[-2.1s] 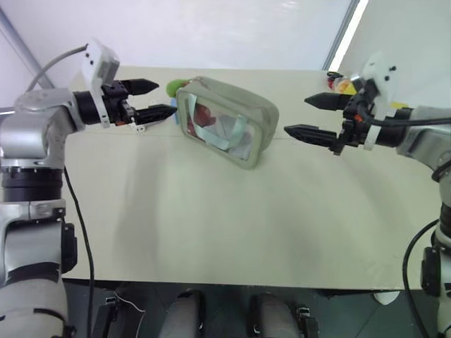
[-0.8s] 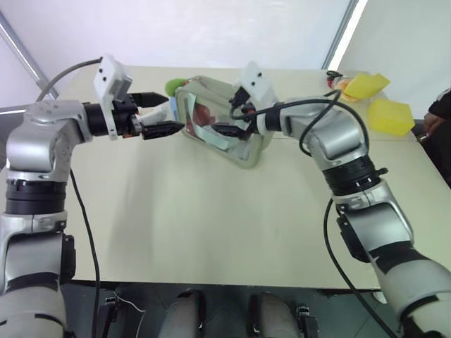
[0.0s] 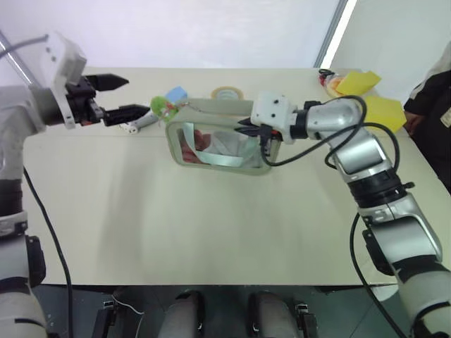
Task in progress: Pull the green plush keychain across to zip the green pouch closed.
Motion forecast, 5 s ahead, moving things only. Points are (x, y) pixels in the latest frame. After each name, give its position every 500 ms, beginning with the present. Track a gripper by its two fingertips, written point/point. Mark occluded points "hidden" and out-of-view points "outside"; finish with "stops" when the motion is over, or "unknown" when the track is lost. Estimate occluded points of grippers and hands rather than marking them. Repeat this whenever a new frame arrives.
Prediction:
green pouch with clear window: (223, 137) (210, 140) (212, 136) (211, 145) (212, 153) (214, 154) (215, 155) (216, 155) (216, 153) stops
green plush keychain: (164, 108) (155, 111) (159, 99) (151, 116) (150, 135) (152, 134) (154, 132) (160, 128) (185, 120) (201, 116) (205, 112)
left gripper: (129, 82)/(151, 108) (142, 85)/(163, 113) (141, 85)/(161, 113) (145, 87)/(165, 116) (142, 97)/(160, 123) (138, 109)/(156, 133) (142, 115)/(153, 133) (157, 121)/(158, 127) (180, 109)/(182, 121) (180, 111)/(185, 133) (163, 136)/(170, 156)
right gripper: (237, 122)/(233, 129) (225, 132)/(222, 139) (230, 118)/(225, 126) (230, 129)/(227, 137) (236, 138)/(234, 150) (248, 144)/(245, 155) (256, 148)/(252, 157) (256, 145)/(251, 154) (254, 138)/(249, 147) (254, 135)/(249, 143) (254, 132)/(249, 140)

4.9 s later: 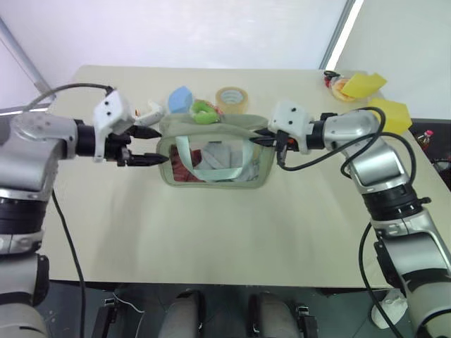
green pouch with clear window: (216, 151) (216, 150) (216, 151) (221, 151) (227, 151) (237, 152) (226, 153) (215, 153) (214, 153) (215, 152) (217, 151)
green plush keychain: (205, 113) (205, 111) (204, 113) (210, 114) (216, 114) (228, 112) (216, 114) (205, 115) (229, 120) (272, 128) (314, 136)
left gripper: (162, 135)/(170, 158) (166, 142)/(168, 144) (166, 142)/(168, 144) (171, 143)/(173, 145) (175, 144)/(177, 146) (182, 143)/(185, 146) (172, 144)/(175, 147) (162, 146)/(165, 148) stops
right gripper: (254, 132)/(249, 139) (253, 132)/(248, 140) (256, 115)/(249, 151) (244, 116)/(238, 142) (232, 117)/(226, 134) (228, 116)/(223, 125) (216, 118)/(211, 125) (204, 121)/(198, 125) (227, 124)/(222, 129) (268, 131)/(263, 137) (309, 138)/(303, 145)

